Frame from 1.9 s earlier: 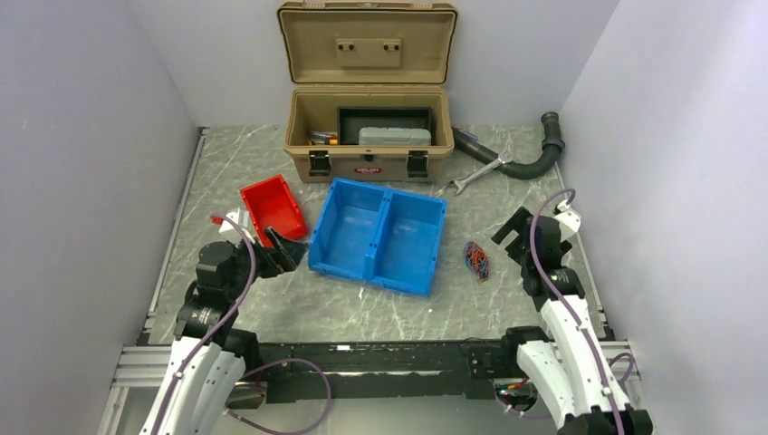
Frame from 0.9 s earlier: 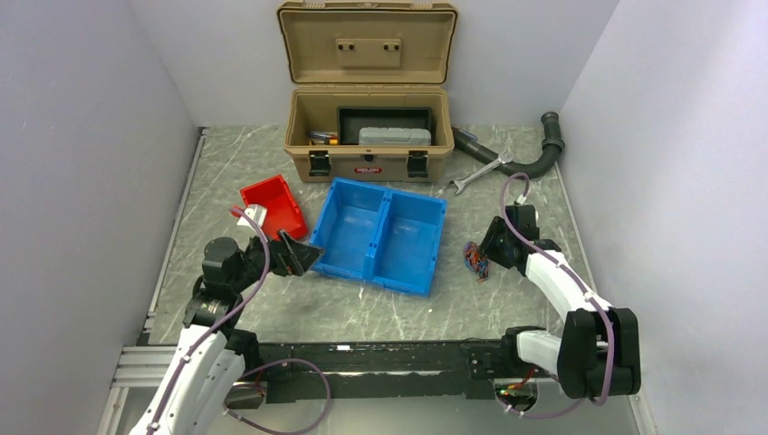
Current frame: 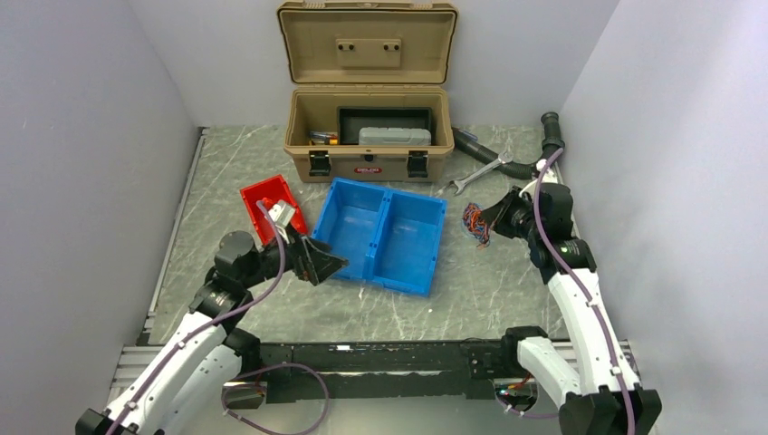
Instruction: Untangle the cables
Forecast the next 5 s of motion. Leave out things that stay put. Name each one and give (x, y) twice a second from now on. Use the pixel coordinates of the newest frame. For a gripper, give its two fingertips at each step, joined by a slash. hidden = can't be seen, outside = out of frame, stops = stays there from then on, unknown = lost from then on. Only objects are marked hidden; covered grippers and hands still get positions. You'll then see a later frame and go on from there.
bundle of orange, blue and black cables: (475, 224) (434, 219) (403, 221) (382, 226) (364, 226) (343, 227) (330, 227) (336, 227) (351, 230) (363, 235) (375, 228)
blue two-compartment bin: (378, 237) (378, 237) (378, 237) (378, 237) (378, 237) (379, 237) (422, 237) (462, 235) (472, 233) stops
robot's left gripper: (331, 247)/(348, 260) (350, 239)/(364, 256) (362, 227)/(371, 248) (373, 224)/(378, 240) (366, 230)/(366, 230) (333, 229)/(333, 229) (325, 232)/(325, 232) (327, 230)/(327, 230) (345, 231)/(345, 231) (357, 237)/(357, 237) (361, 239)/(362, 240)
robot's right gripper: (483, 213)/(484, 213) (443, 208)/(443, 208) (405, 211)/(405, 211) (388, 218)/(388, 218) (387, 222)/(399, 217) (400, 227)/(429, 232) (413, 208)/(442, 218) (493, 205)/(522, 223) (412, 201)/(435, 199) (380, 246)/(386, 232) (373, 237)/(373, 236)

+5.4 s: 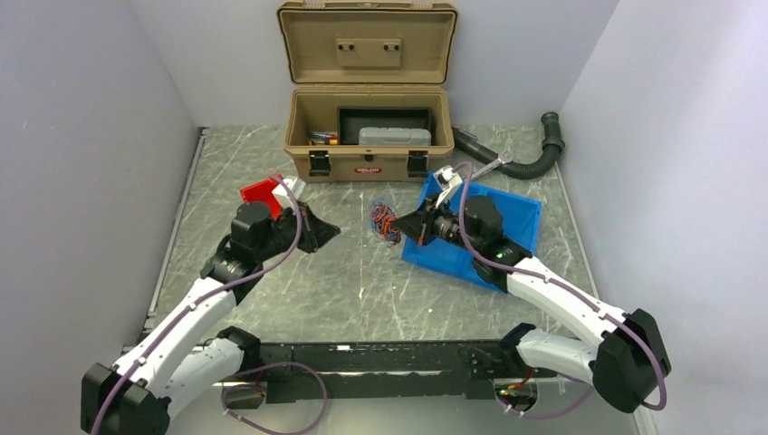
bundle of orange, blue and black cables: (385, 221) (380, 229) (379, 229) (396, 227) (409, 228) (389, 233) (377, 233) (379, 229) (365, 236) (344, 256) (350, 260)
robot's left gripper: (339, 229)/(339, 229) (346, 231)/(357, 237) (366, 237)/(367, 237) (325, 221)/(325, 221) (298, 230)/(298, 230) (328, 231)/(339, 236) (343, 228)/(358, 239) (354, 229)/(354, 229) (317, 224)/(317, 224) (331, 229)/(331, 229) (341, 232)/(341, 232)
robot's right gripper: (393, 222)/(393, 221) (388, 229)/(388, 229) (380, 229)/(380, 229) (409, 223)/(409, 223) (442, 223)/(443, 223) (404, 220)/(405, 220) (385, 223)/(385, 223) (391, 220)/(392, 220) (435, 209)/(436, 209) (390, 225)/(409, 218) (368, 255)/(387, 241)

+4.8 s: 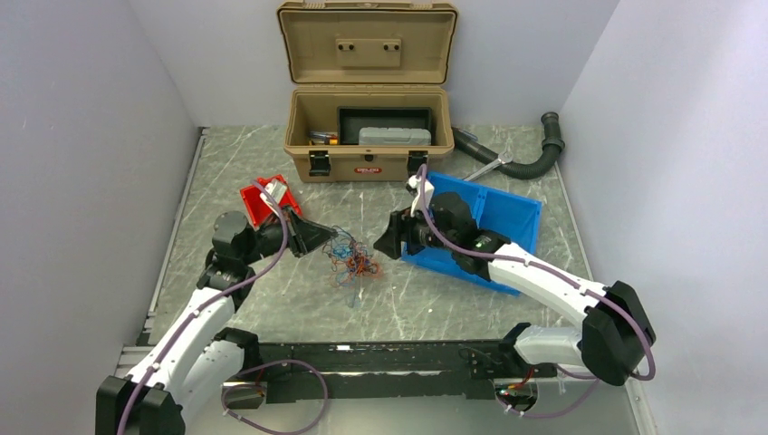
bundle of orange, blue and black cables: (352, 261) (349, 257) (353, 254) (359, 256) (356, 254) (353, 251) (360, 245) (376, 220) stops
robot's left gripper: (337, 232)/(337, 232) (348, 226)/(348, 226) (352, 223)/(352, 223) (352, 221)/(352, 221) (351, 222)/(351, 222) (350, 220)/(350, 220) (337, 200)/(337, 200) (312, 213)/(337, 219) (338, 225)/(357, 234) (362, 224)/(375, 229) (366, 226)/(366, 226)
robot's right gripper: (374, 245)/(392, 236) (367, 266)/(383, 242) (362, 266)/(372, 245) (377, 254)/(395, 227) (387, 267)/(405, 244) (360, 263)/(366, 244) (373, 245)/(373, 244) (387, 209)/(387, 210) (382, 214)/(382, 215) (374, 216)/(374, 216) (390, 212)/(391, 212)

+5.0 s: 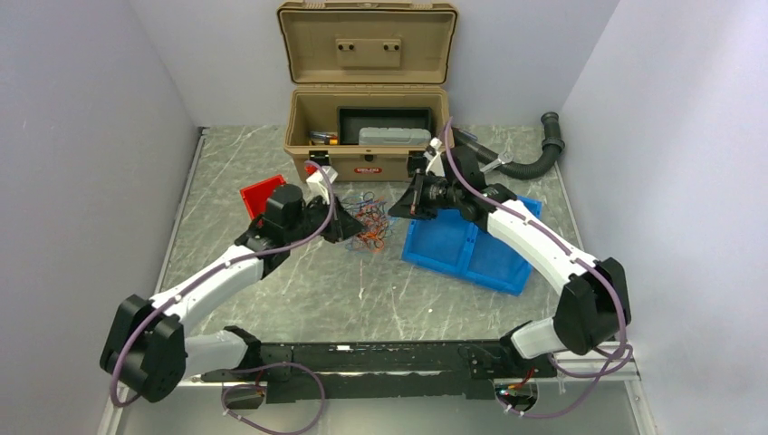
bundle of orange, blue and black cables: (371, 222) (367, 227) (361, 233) (360, 235) (374, 217) (377, 215) (371, 220) (372, 222) (390, 226) (376, 250) (374, 257)
robot's left gripper: (365, 226)/(365, 226) (326, 226)/(326, 226) (356, 230)/(356, 230) (357, 228)/(357, 228) (313, 226)/(315, 226) (351, 219)/(365, 226) (365, 220)/(365, 220) (324, 214)/(324, 214) (309, 212)/(310, 212) (332, 213)/(350, 224) (364, 229)/(377, 242)
robot's right gripper: (391, 212)/(392, 212) (427, 209)/(445, 212) (379, 231)/(399, 224) (370, 241)/(371, 240) (429, 221)/(430, 221) (390, 228)/(391, 227) (379, 238)/(380, 237) (407, 218)/(408, 218) (430, 211)/(432, 211) (386, 232)/(387, 231) (378, 232)/(380, 230)

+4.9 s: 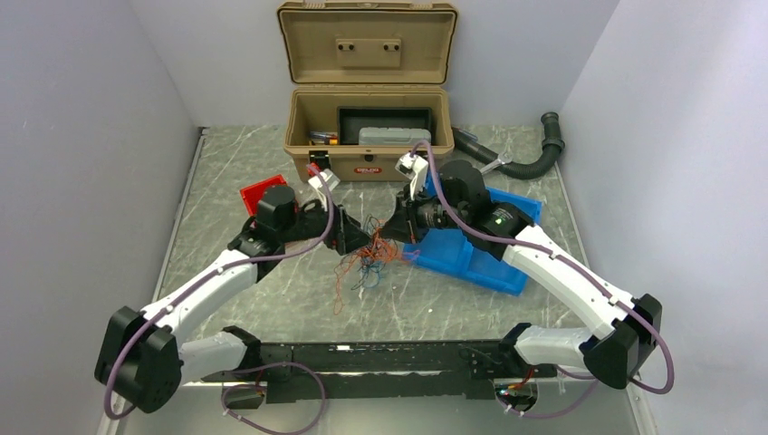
bundle of orange, blue and black cables: (373, 254) (383, 281) (382, 282) (381, 284) (381, 288) (377, 259) (376, 255) (370, 252) (334, 235) (342, 252) (350, 253)
robot's left gripper: (361, 225)/(375, 239) (375, 238)/(375, 238) (368, 245)/(382, 258) (380, 268)/(392, 283) (386, 283)/(386, 283) (373, 254)/(373, 254) (371, 249)/(371, 249) (367, 250)/(367, 250) (301, 235)/(301, 235) (318, 238)/(318, 238) (332, 235)/(332, 235)
robot's right gripper: (379, 232)/(381, 231) (378, 226)/(380, 224) (394, 253)/(414, 244) (407, 284)/(430, 280) (408, 283)/(430, 280) (388, 286)/(407, 280) (383, 269)/(403, 263) (389, 249)/(390, 249) (452, 219)/(453, 219) (387, 239)/(401, 231) (357, 250)/(382, 232)

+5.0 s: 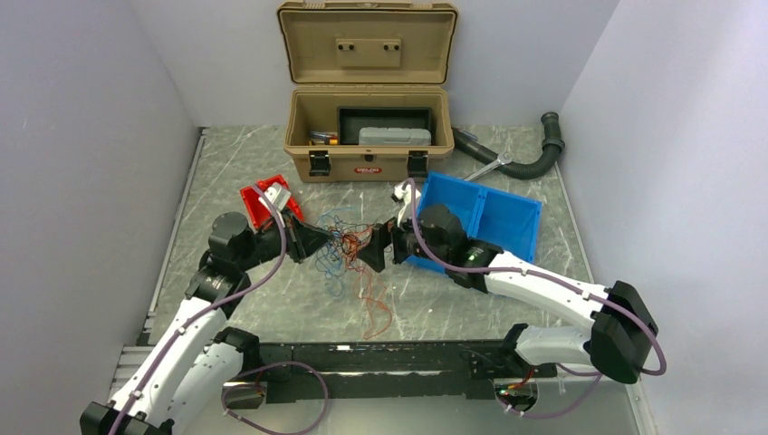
bundle of orange, blue and black cables: (350, 252) (353, 252) (355, 254) (360, 256) (364, 255) (365, 256) (358, 252) (355, 257) (358, 259) (365, 255) (334, 249)
robot's left gripper: (333, 235)/(333, 235) (342, 236)/(342, 236) (342, 236)/(342, 236) (331, 227)/(345, 242) (349, 232)/(365, 246) (357, 233)/(357, 234) (343, 233)/(343, 233) (341, 237)/(341, 237) (353, 241)/(353, 241) (353, 238)/(353, 238) (297, 225)/(297, 225)
robot's right gripper: (357, 253)/(382, 235) (356, 250)/(370, 233) (355, 249)/(364, 236) (363, 242)/(364, 242) (365, 236)/(366, 235) (363, 240)/(364, 239) (387, 223)/(391, 222) (376, 234)/(399, 224) (355, 245)/(370, 234) (376, 228)/(385, 225) (426, 213)/(444, 213)

